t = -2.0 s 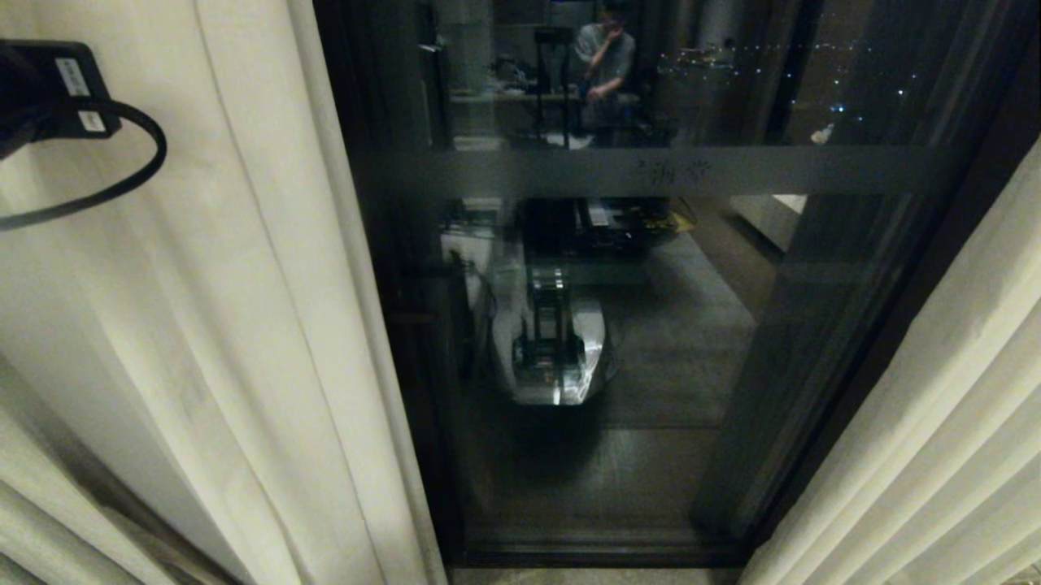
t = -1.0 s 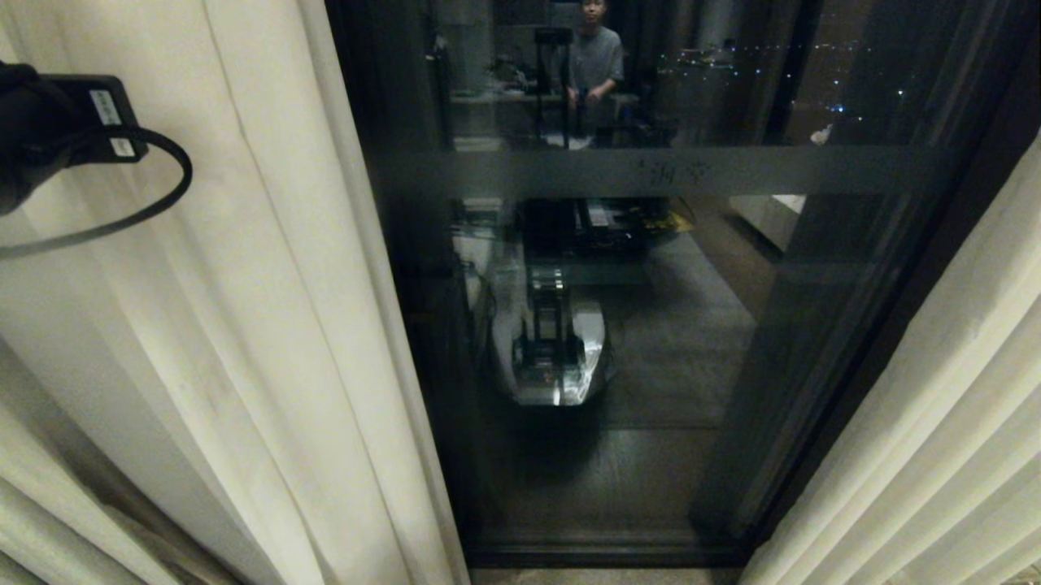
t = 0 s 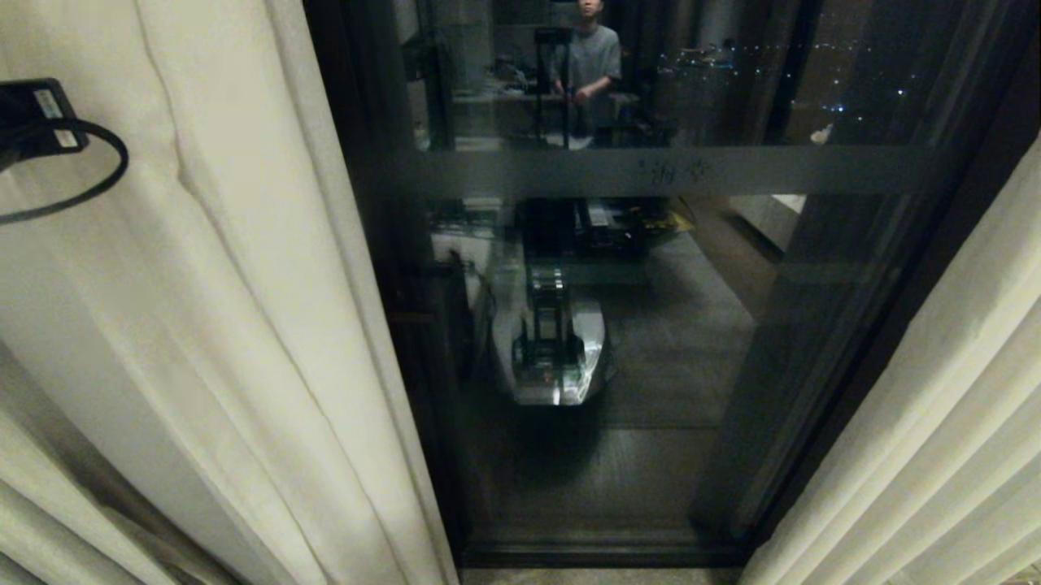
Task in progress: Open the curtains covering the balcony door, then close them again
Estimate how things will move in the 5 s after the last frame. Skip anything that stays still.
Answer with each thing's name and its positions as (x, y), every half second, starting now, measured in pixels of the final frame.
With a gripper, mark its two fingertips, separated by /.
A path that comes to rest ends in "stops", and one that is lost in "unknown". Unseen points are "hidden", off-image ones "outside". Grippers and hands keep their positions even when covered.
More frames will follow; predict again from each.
white curtain: (195, 312) (169, 328) (144, 346) (123, 366) (101, 387) (103, 384) stops
robot's left gripper: (41, 94)/(45, 94) outside outside outside outside outside outside outside outside outside outside

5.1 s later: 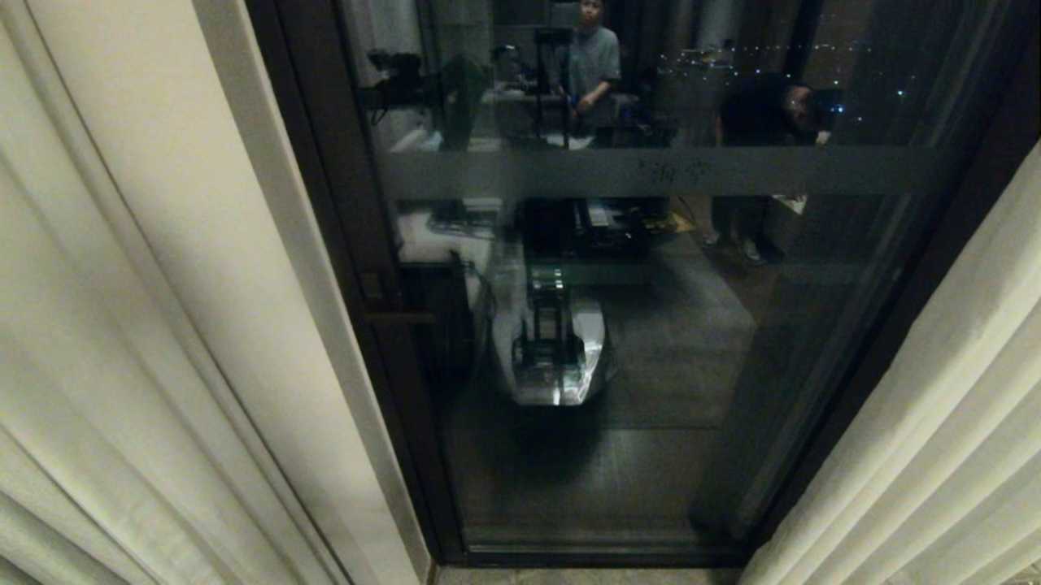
white curtain: (109, 380) (109, 380) (109, 380) (109, 380) (109, 380) (109, 380) (109, 380) (109, 380) (109, 382) (106, 391) (103, 405)
white curtain: (947, 442) (947, 442) (947, 442) (947, 442) (947, 442) (947, 442) (947, 442) (947, 442) (946, 440) (942, 424) (935, 400)
robot's left gripper: outside (34, 352)/(38, 352) (137, 522)/(140, 523) outside outside outside stops

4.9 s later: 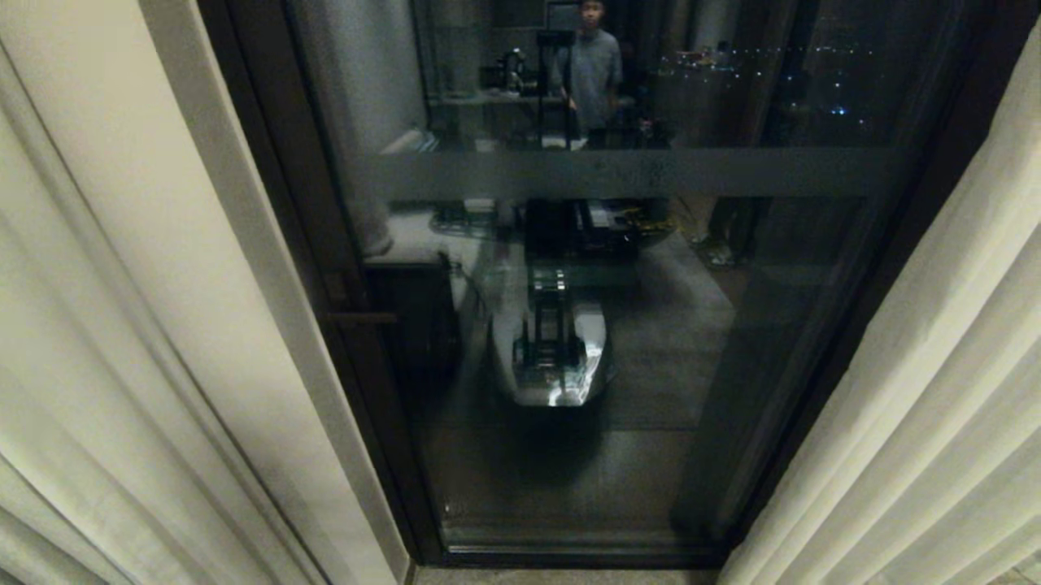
white curtain: (104, 400) (96, 438) (87, 470) (80, 489) (72, 504) (67, 511) stops
white curtain: (939, 409) (913, 356) (887, 331) (861, 316) (828, 305) (804, 298) (795, 296) stops

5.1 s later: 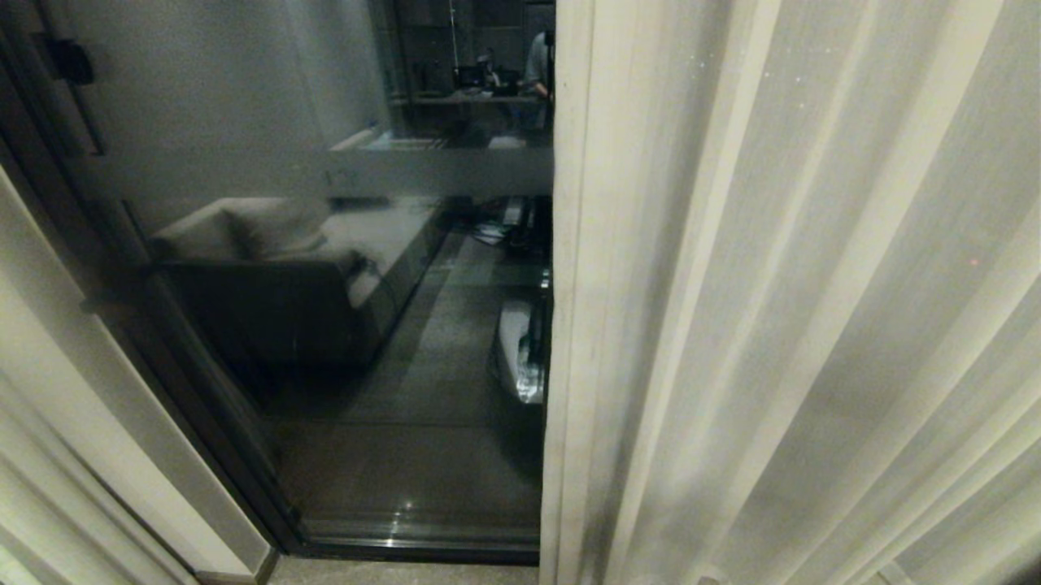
robot's right gripper: outside (895, 394)/(895, 391) (700, 333)/(702, 323) (608, 289)/(651, 247) (584, 235)/(656, 206) (558, 195)/(639, 177) (551, 190)/(635, 175) (539, 172)/(623, 159) (553, 173)/(632, 160) (559, 148)/(639, 141) (569, 132)/(652, 126)

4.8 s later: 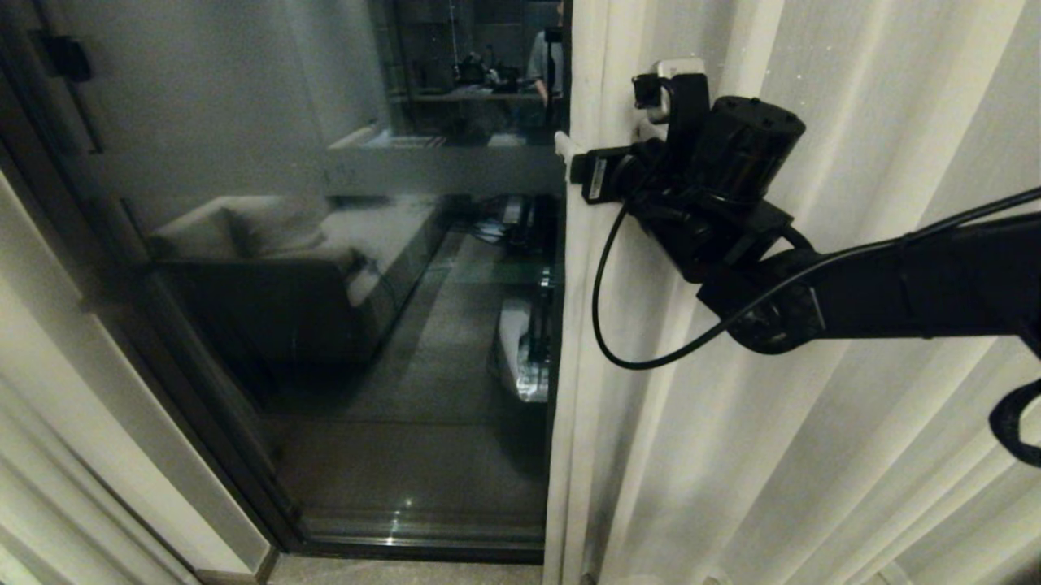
white curtain: (800, 297) (803, 298) (805, 299) (809, 300) (819, 303) (844, 313) (874, 325) (893, 328) stops
robot's right gripper: (562, 140)/(644, 133) (577, 131)/(661, 125) (577, 129)/(662, 122) (602, 125)/(640, 123) (649, 120)/(652, 119) (749, 116)/(752, 116) (875, 123)/(878, 123) (964, 140)/(967, 140) (984, 141)/(988, 141) (978, 153)/(982, 153) (981, 151)/(985, 151)

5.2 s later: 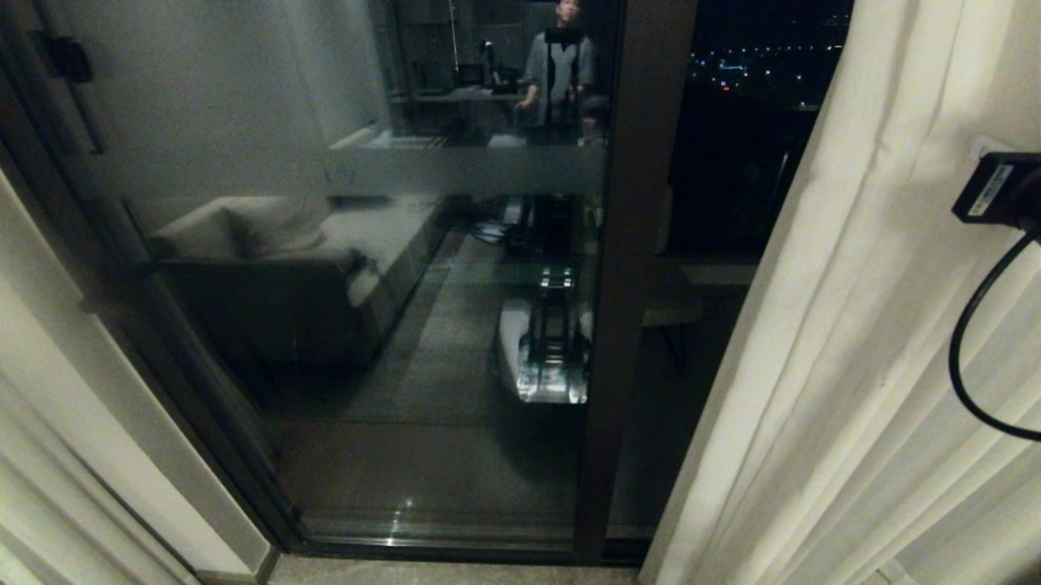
white curtain: (65, 514) (65, 514) (65, 514) (62, 517) (57, 523) (49, 531) (42, 538) (34, 546) (27, 552) (19, 558) (10, 564)
white curtain: (898, 330) (894, 327) (891, 327) (884, 325) (874, 323) (863, 320) (859, 318) (854, 313) (845, 309) (838, 306) (834, 304)
robot's right gripper: (981, 150)/(985, 150) (968, 144)/(971, 144) (946, 151)/(950, 151) (943, 154)/(947, 154) (943, 155)/(946, 155) stops

